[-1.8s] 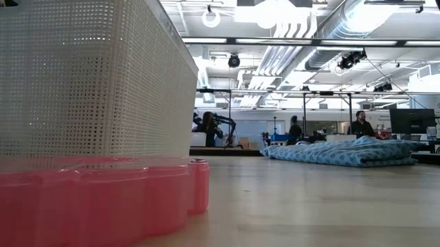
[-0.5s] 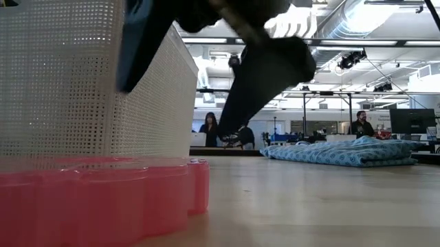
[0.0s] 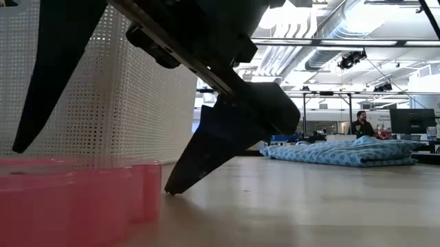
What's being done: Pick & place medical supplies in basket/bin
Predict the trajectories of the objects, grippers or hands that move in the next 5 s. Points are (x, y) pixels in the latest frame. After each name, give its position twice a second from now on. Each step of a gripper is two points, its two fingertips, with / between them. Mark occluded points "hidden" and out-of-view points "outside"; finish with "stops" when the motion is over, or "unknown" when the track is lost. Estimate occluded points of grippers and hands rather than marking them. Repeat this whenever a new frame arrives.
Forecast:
pink flower-shaped pill organizer: (41, 207) (107, 206) (186, 157) (265, 109) (258, 149) (229, 183) (223, 188) stops
robot's right gripper: (59, 164)/(181, 203) (192, 215)/(257, 207) (260, 216)/(301, 198) (287, 172)/(310, 166) (246, 1)/(269, 23) (254, 21)/(263, 30) outside outside (230, 63)/(239, 84) (219, 132)/(229, 130) (204, 169)/(223, 156)

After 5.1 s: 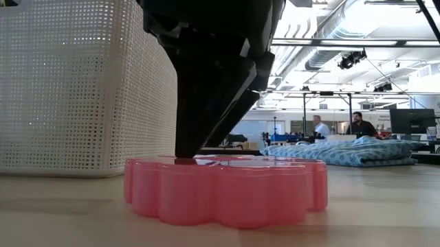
pink flower-shaped pill organizer: (225, 191) (292, 188) (299, 189) (325, 192) (312, 151) (256, 7) hidden (189, 0) (192, 0) (194, 0) (186, 1)
robot's right gripper: (206, 169)/(223, 156) (238, 120)/(243, 127) (302, 188)/(286, 170) (301, 218)/(289, 197) (296, 190)/(287, 183) (250, 23)/(254, 37) outside (193, 2)/(204, 13) outside/(205, 8) outside/(204, 4) outside/(206, 5)

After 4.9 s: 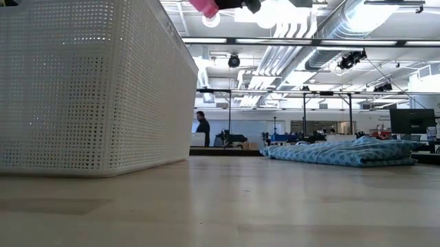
pink flower-shaped pill organizer: (192, 0) (159, 3) hidden hidden hidden hidden hidden hidden hidden hidden hidden
robot's left gripper: outside outside (110, 21)/(109, 12) (110, 77)/(107, 70) (68, 54)/(64, 41) (19, 46)/(13, 28) (16, 90)/(2, 65) (2, 93)/outside (57, 77)/(38, 49) (92, 15)/outside outside
robot's right gripper: outside/(205, 5) outside/(214, 4) outside outside/(223, 3) outside/(228, 10) outside/(230, 12) outside/(231, 13) outside/(231, 13) outside/(231, 13) outside outside/(221, 0)

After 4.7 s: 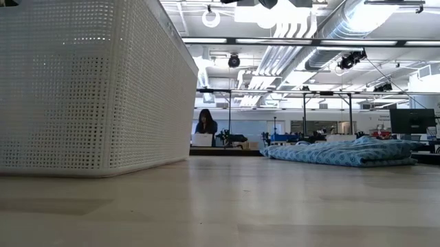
robot's right gripper: outside/(221, 0) outside/(221, 0) outside/(222, 3) outside/(225, 6) outside/(226, 6) outside/(227, 5) outside/(233, 0) outside/(233, 1) outside/(233, 1) outside outside/(239, 2)

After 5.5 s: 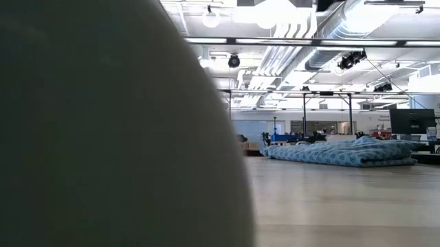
white mesh plastic basket: hidden hidden hidden hidden (96, 85) (99, 85) (100, 85) (104, 85) (108, 85) (111, 85) (111, 85)
white plastic bottle: (110, 134) (110, 134) (110, 134) (110, 134) (110, 134) (110, 134) (110, 134) (105, 134) (79, 134) (51, 127) (41, 24)
robot's left gripper: outside outside outside outside outside outside outside outside (137, 154)/outside (105, 165)/outside (88, 34)/outside
robot's right gripper: outside/(321, 13) outside outside outside outside outside outside outside outside outside outside

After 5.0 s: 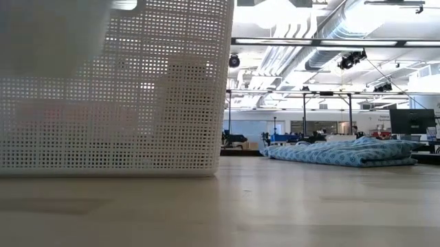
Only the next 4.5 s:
robot's left gripper: (88, 34)/outside outside outside outside outside outside outside outside outside outside

